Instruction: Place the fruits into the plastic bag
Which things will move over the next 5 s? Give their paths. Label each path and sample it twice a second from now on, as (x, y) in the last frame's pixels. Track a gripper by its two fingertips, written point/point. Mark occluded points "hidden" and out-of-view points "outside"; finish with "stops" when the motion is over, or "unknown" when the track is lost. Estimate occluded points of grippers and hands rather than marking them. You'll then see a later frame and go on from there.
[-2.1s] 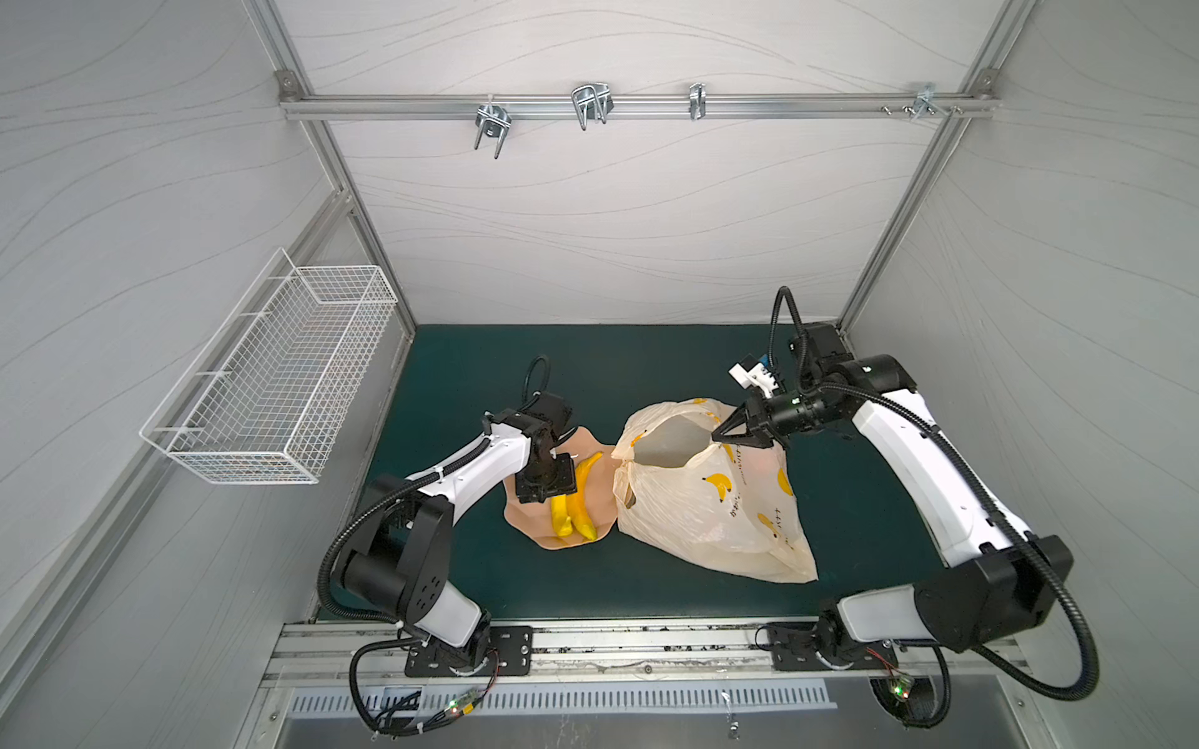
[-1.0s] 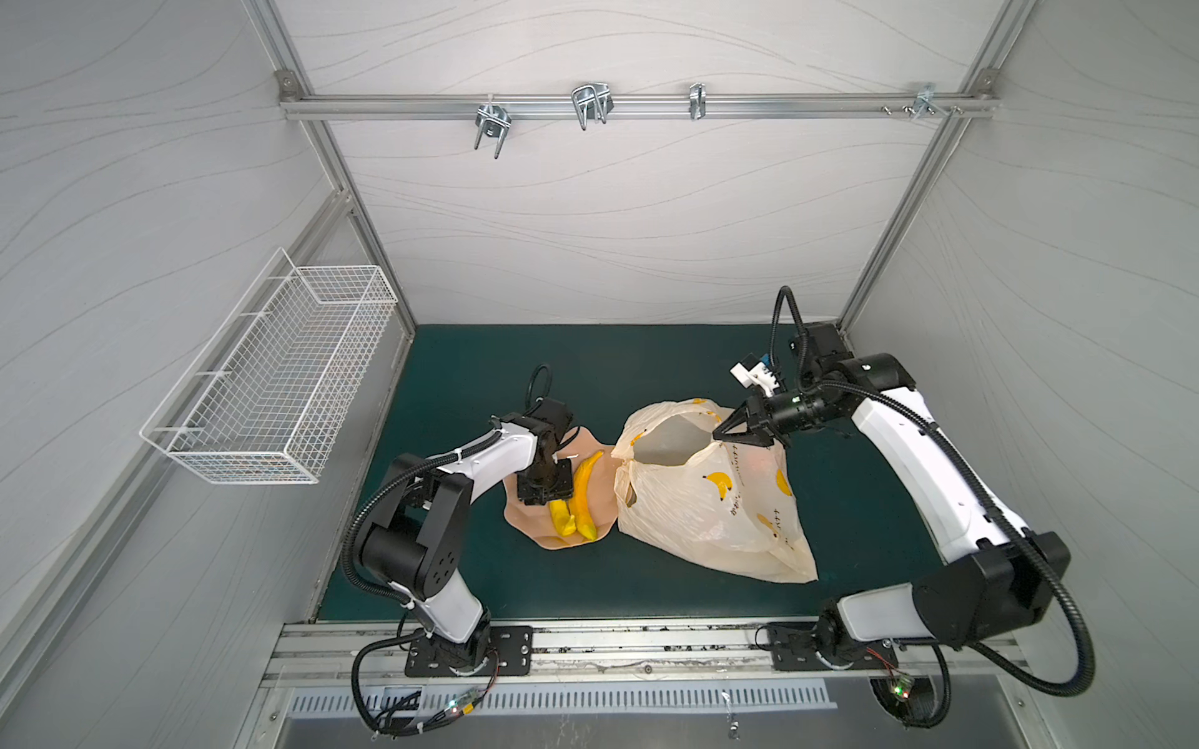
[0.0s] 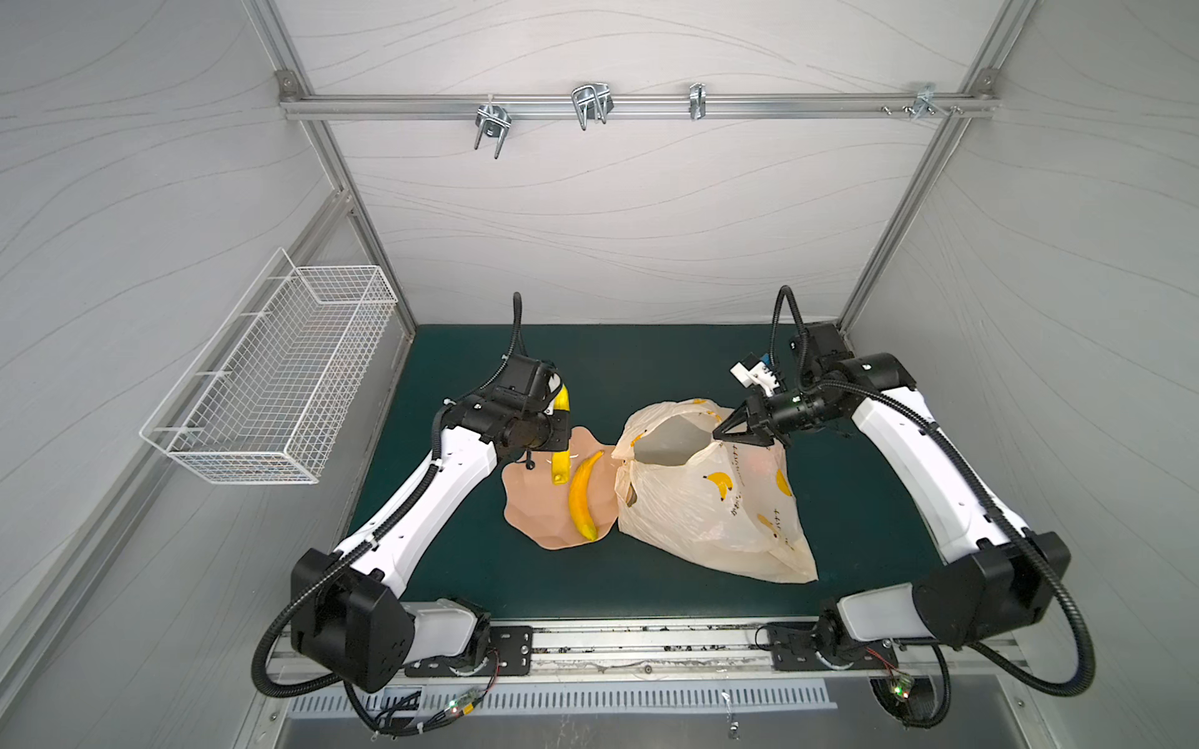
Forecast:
bright yellow banana: (560, 434) (577, 425) (599, 449) (626, 458) (655, 463) (672, 458) (683, 456) hidden hidden hidden (708, 451)
robot's left gripper: (554, 434)/(567, 434) (576, 422)/(587, 428) (614, 439)/(621, 451) (626, 446)/(631, 458) (656, 457)/(659, 470) (679, 445)/(686, 454) (680, 440)/(690, 443) (690, 449)/(702, 449) (695, 468)/(706, 468) (686, 473)/(721, 469) (666, 462)/(702, 459)

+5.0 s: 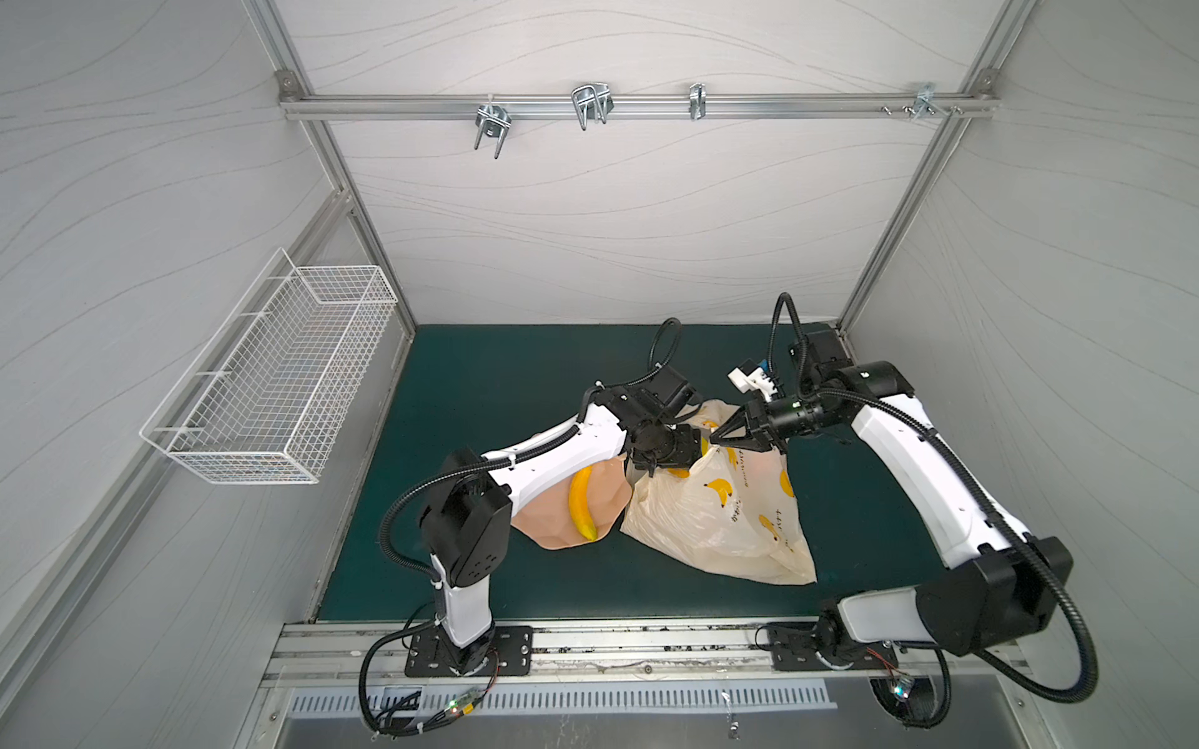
golden yellow banana: (583, 496) (583, 496) (583, 496) (583, 496) (582, 497) (581, 499) (581, 495) (582, 484) (582, 473) (592, 469) (619, 473)
robot's left gripper: (663, 461)/(699, 459) (631, 457)/(666, 465) (585, 455)/(619, 466) (554, 461)/(590, 467) (557, 489)/(587, 493) (565, 502)/(592, 503) (572, 506)/(587, 507) (570, 463)/(584, 464) (577, 449)/(589, 455) (597, 454)/(607, 463) (624, 462)/(631, 473)

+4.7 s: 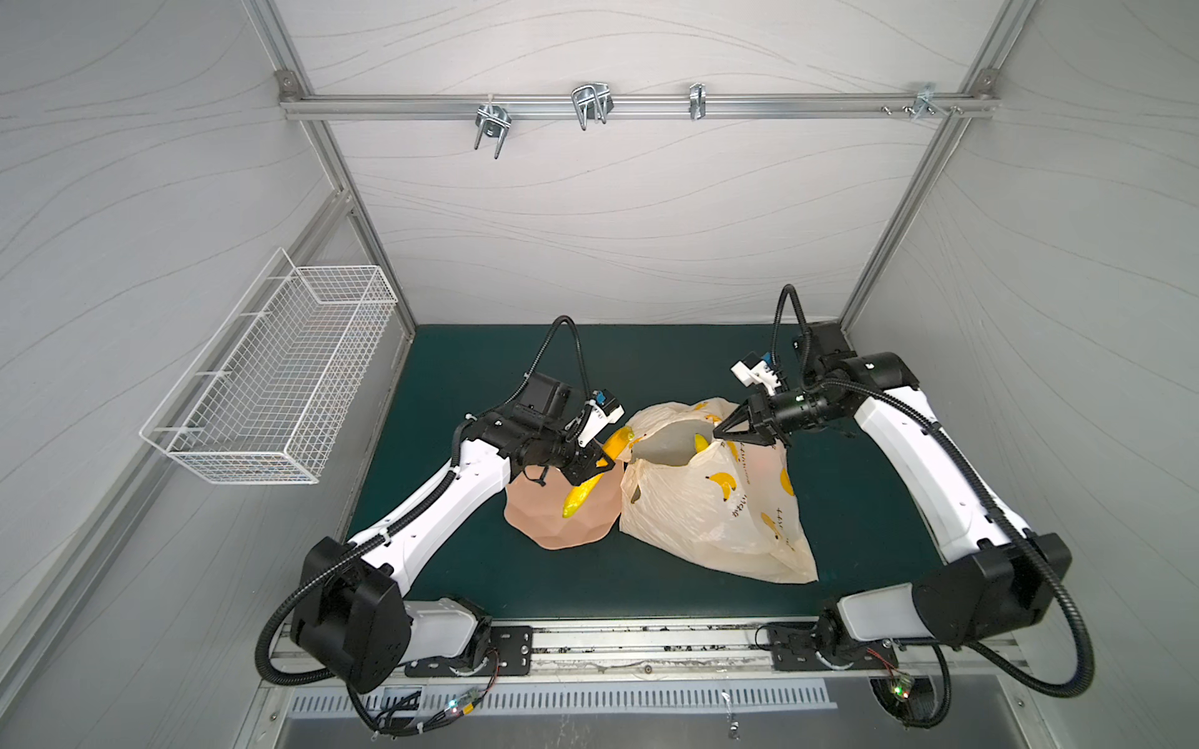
golden yellow banana: (598, 470) (633, 475) (661, 472) (681, 459) (688, 454) (688, 455) hidden (702, 455) stops
robot's left gripper: (603, 456)/(612, 465) (640, 469)/(647, 480) (668, 470)/(674, 481) (683, 465)/(693, 472) (696, 465)/(707, 466) (687, 487)/(715, 485) (668, 458)/(700, 457) (637, 431)/(669, 435) (622, 432)/(649, 455) (626, 411)/(650, 436) (649, 417)/(649, 417)

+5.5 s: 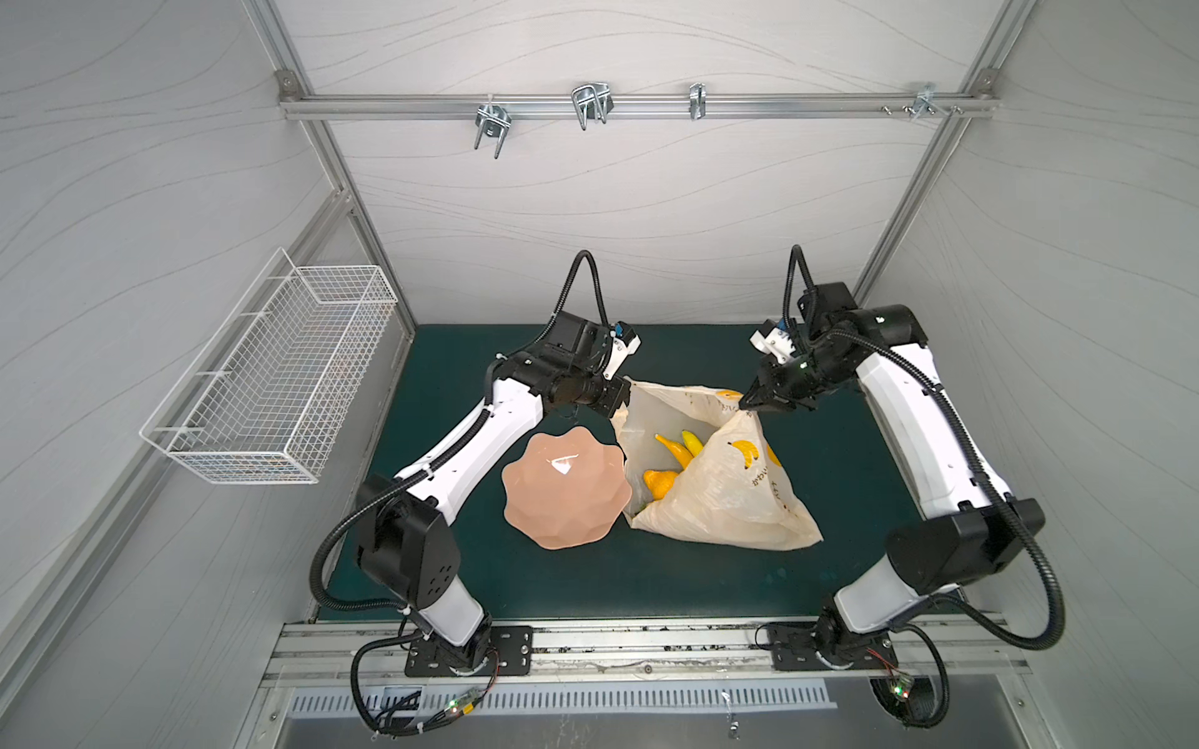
banana-print plastic bag: (710, 470) (704, 458) (700, 466) (699, 470) (697, 472) (694, 472) (693, 472) (693, 472) (694, 463) (698, 435) (701, 409)
robot's left gripper: (625, 393)/(625, 393) (631, 395)/(631, 396) (623, 411)/(624, 411) (620, 419)/(620, 420) (615, 427)/(616, 428) (613, 431)/(613, 431) (612, 430)/(613, 430) (611, 433)/(612, 433) (612, 433)/(613, 433) (623, 383)/(624, 383) (629, 318)/(630, 318)
robot's right gripper: (742, 406)/(743, 406) (761, 405)/(767, 406) (760, 384)/(792, 397) (650, 498)/(688, 506) (616, 501)/(655, 513) (628, 497)/(665, 511) (655, 497)/(686, 509) (646, 501)/(670, 508) (655, 497)/(657, 498) (735, 426)/(736, 426) (741, 401)/(742, 402)

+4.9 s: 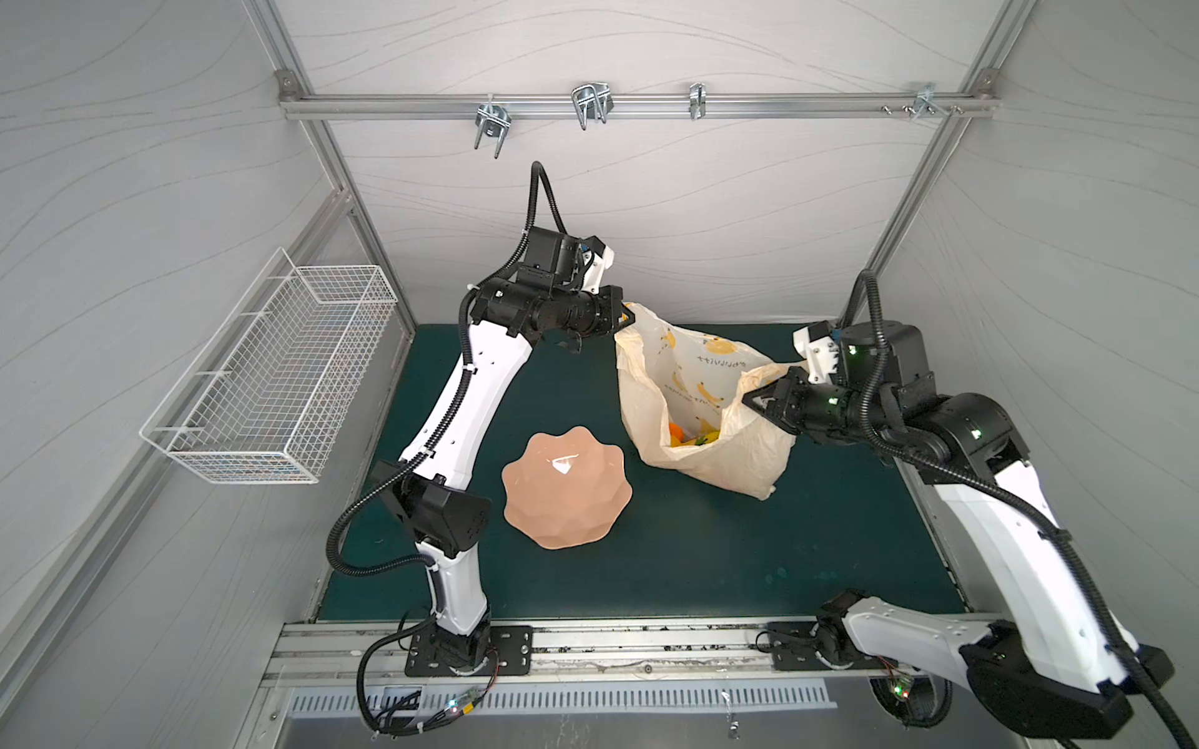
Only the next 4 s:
bright yellow banana: (706, 440) (671, 464) stops
golden yellow banana: (688, 446) (671, 453) (661, 453) (654, 450) (648, 450) stops
banana-print plastic bag: (704, 404) (676, 436) (667, 441) (659, 445) (656, 456) stops
robot's left gripper: (632, 319)/(632, 319) (619, 336)/(620, 336) (589, 333)/(620, 331) (525, 347)/(569, 336) (477, 371)/(523, 353) (460, 400)/(506, 388) (470, 418)/(513, 415) (480, 427)/(520, 427) (484, 430)/(524, 430)
robot's right gripper: (744, 400)/(744, 401) (704, 454)/(704, 454) (700, 428)/(732, 445) (744, 412)/(779, 431) (785, 378)/(822, 405) (815, 390)/(856, 416) (773, 426)/(816, 432) (761, 426)/(803, 429) (761, 422)/(803, 425)

